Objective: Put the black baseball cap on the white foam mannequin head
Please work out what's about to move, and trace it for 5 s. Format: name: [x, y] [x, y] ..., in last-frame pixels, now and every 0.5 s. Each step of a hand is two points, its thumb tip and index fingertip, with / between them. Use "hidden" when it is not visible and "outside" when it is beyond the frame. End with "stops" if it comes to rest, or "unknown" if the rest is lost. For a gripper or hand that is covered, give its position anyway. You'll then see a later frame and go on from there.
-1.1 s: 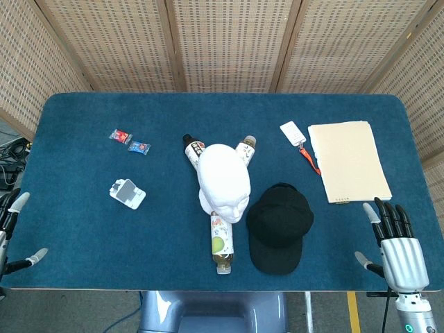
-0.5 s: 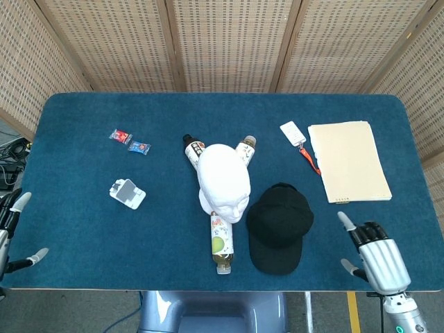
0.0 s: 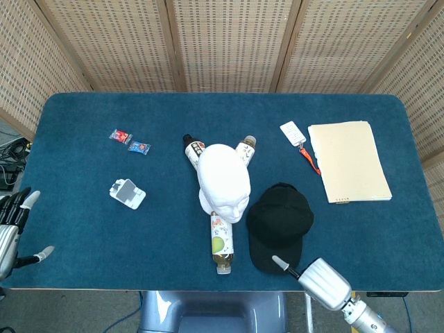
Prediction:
black baseball cap: [279, 227] [279, 227] [279, 227] [279, 221] [278, 203] [274, 193] [273, 185] [310, 145] [327, 105] [264, 116] [220, 134]
left robot hand: [53, 247]/[39, 191] [52, 246]/[37, 190] [51, 246]/[35, 190] [50, 245]/[34, 190] [49, 245]/[32, 190] [48, 245]/[32, 190] [48, 245]/[31, 189] [49, 246]/[32, 190] [48, 246]/[31, 190] [46, 246]/[29, 189] [43, 245]/[24, 188]
right robot hand: [273, 257]/[297, 264] [255, 257]/[275, 259] [250, 254]/[267, 255] [254, 244]/[269, 245] [272, 219]/[282, 225] [275, 205]/[283, 209] [277, 199]/[284, 200] [319, 159]/[325, 162] [340, 123]/[347, 132] [286, 135]/[296, 146] [238, 152]/[249, 163]

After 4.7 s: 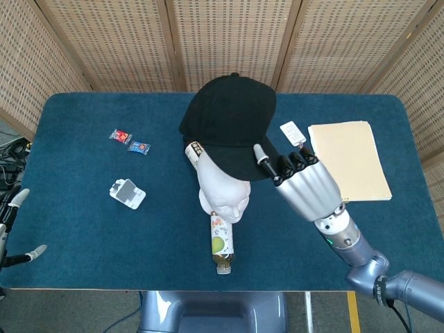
black baseball cap: [230, 126] [214, 139] [219, 153] [232, 176] [228, 182] stops
right robot hand: [257, 146]/[268, 157] [225, 156]/[237, 167] [229, 168]/[240, 177] [247, 193]/[257, 202] [239, 202]/[250, 209] [240, 197]/[250, 204] [237, 202]/[248, 210] [230, 202]/[247, 212] [233, 202]/[258, 215] [294, 210]/[318, 215] [379, 223]/[388, 178]

